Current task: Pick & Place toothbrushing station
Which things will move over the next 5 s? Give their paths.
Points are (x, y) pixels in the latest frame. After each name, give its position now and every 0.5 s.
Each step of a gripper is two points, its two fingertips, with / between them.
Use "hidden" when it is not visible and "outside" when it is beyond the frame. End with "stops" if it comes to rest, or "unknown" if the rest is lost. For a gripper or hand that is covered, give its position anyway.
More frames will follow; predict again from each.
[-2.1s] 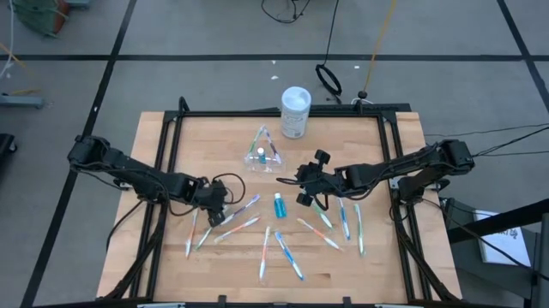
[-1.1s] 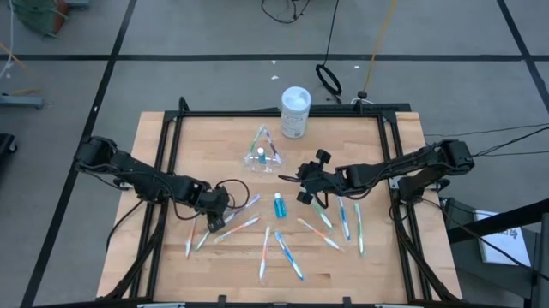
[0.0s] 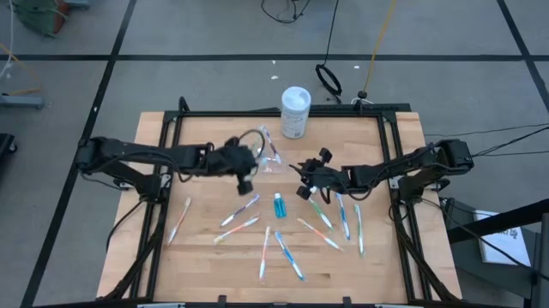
green and white toothbrush: hidden (262, 133) hidden hidden hidden hidden (272, 151) stops
orange and white toothbrush: (178, 222) (178, 222) (178, 222) (178, 222) (178, 222) (178, 222) (178, 222) (178, 222) (179, 222) (184, 221) (202, 212)
robot's left gripper: (258, 164)/(258, 164) (264, 127)/(264, 127) (281, 129)/(281, 129) (277, 138)/(277, 139) (273, 137)/(273, 138) (264, 145)/(267, 153) (221, 165)/(224, 175) (177, 212)/(180, 220) (184, 201)/(188, 209) (186, 203)/(188, 210) (213, 194)/(213, 194)

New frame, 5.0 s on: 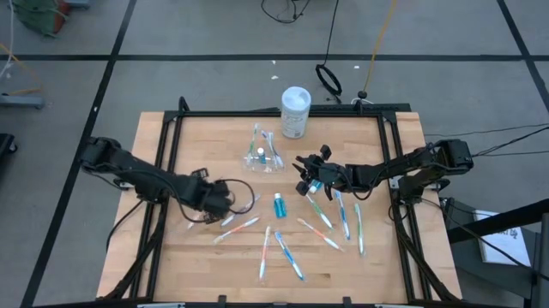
orange and white toothbrush: (202, 212) hidden hidden (254, 146) stops
robot's left gripper: (213, 194)/(213, 194) (235, 136)/(236, 136) (240, 127)/(240, 127) (246, 140)/(247, 141) (244, 137)/(249, 144) (249, 151)/(253, 159) (257, 172)/(259, 181) (274, 192)/(272, 200) (279, 191)/(273, 199) (286, 195)/(280, 205) (295, 190)/(296, 204)

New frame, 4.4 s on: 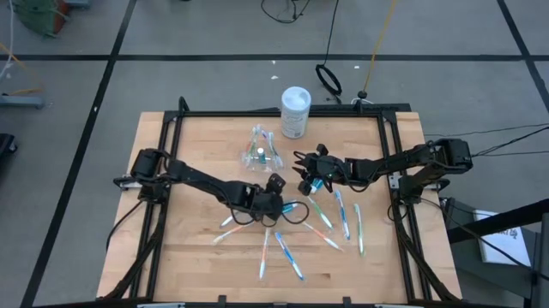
small blue mouthwash bottle: (286, 208) (285, 207) (285, 206) (285, 208) (286, 205) (287, 199) (274, 190) (260, 175) (256, 159) (263, 155) (265, 156)
robot's left gripper: (281, 190)/(275, 199) (295, 194)/(295, 208) (291, 195)/(292, 208) (286, 199)/(286, 211) (287, 199)/(288, 212) (283, 195)/(285, 202) (272, 193)/(272, 198) (258, 166)/(259, 172) (256, 160)/(257, 167) (266, 155)/(267, 160) (265, 155)/(266, 160)
robot's right gripper: (292, 166)/(294, 162) (294, 167)/(296, 163) (295, 164)/(297, 160) (295, 164)/(298, 160) (295, 164)/(297, 160) (295, 164)/(297, 160) (291, 182)/(291, 177) (284, 177)/(285, 172) (280, 156)/(281, 151) (282, 147)/(284, 142) (282, 149)/(284, 145)

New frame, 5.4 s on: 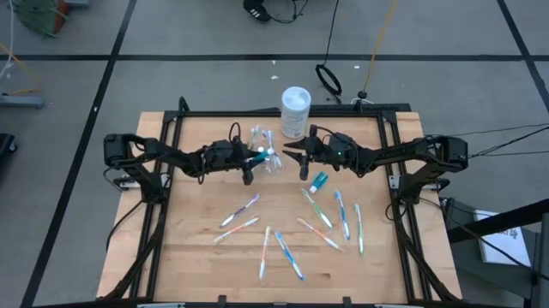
blue and white toothbrush: (343, 216) (343, 216) (343, 216) (343, 216) (343, 216) (343, 216) (343, 216) (343, 215) (339, 209) (326, 199) (298, 168)
robot's left gripper: (262, 155)/(264, 160) (261, 156)/(263, 161) (261, 157)/(265, 165) (261, 157)/(264, 164) (257, 152)/(260, 159) (254, 150)/(257, 158) (255, 150)/(257, 157) (254, 157)/(256, 165) (256, 162)/(257, 170) stops
robot's right gripper: (282, 149)/(284, 145) (282, 149)/(284, 145) (282, 149)/(284, 144) (282, 149)/(284, 144) (283, 151)/(284, 146) (290, 172)/(291, 168) (331, 205)/(335, 202) (335, 207)/(339, 205) (330, 200)/(330, 200) (314, 182)/(314, 182) (283, 143)/(283, 143)

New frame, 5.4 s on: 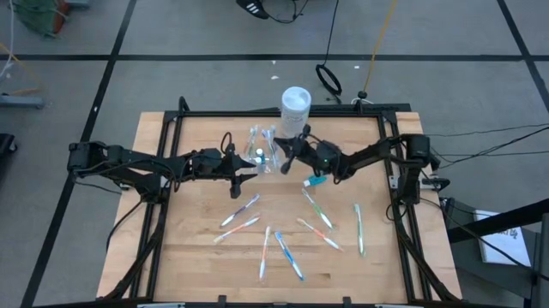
purple and white toothbrush: (240, 210) (240, 210) (240, 210) (242, 210) (244, 209) (245, 210) (245, 213) (244, 211) (243, 208) (245, 167) (249, 149)
robot's left gripper: (256, 167)/(257, 175) (255, 167)/(257, 175) (256, 170)/(257, 178) (249, 199)/(250, 206) (253, 199)/(255, 206) (254, 202)/(254, 202) (252, 196)/(252, 196) (255, 199)/(256, 204) (260, 199)/(261, 204) (260, 175)/(260, 175) (247, 132)/(247, 132)
robot's right gripper: (274, 139)/(274, 139) (273, 151)/(273, 151) (281, 157)/(283, 152) (286, 149)/(288, 143) (286, 146)/(288, 141) (285, 147)/(287, 141) stops

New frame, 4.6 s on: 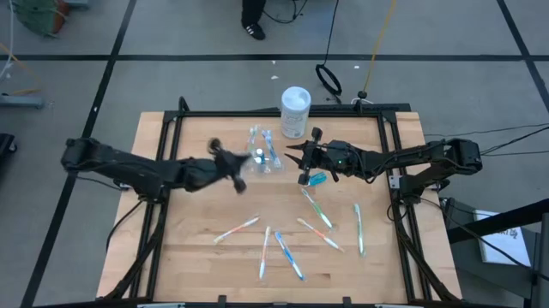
purple and white toothbrush: (246, 157) (249, 147) (251, 142) (254, 147) stops
robot's left gripper: (253, 158)/(253, 158) (249, 131)/(249, 131) (252, 137)/(253, 137) (249, 136)/(253, 141) (248, 153)/(252, 163) (255, 171)/(256, 182) (252, 177)/(254, 187) (254, 193)/(255, 203) (256, 196)/(258, 206) stops
robot's right gripper: (285, 152)/(287, 146) (285, 150)/(287, 144) (285, 151)/(287, 145) (288, 158)/(289, 152) (299, 175)/(302, 171) (309, 177)/(312, 173) (303, 163)/(306, 158) (308, 149)/(311, 145) (308, 152)/(309, 147) (305, 180)/(304, 175) (300, 194)/(299, 189)

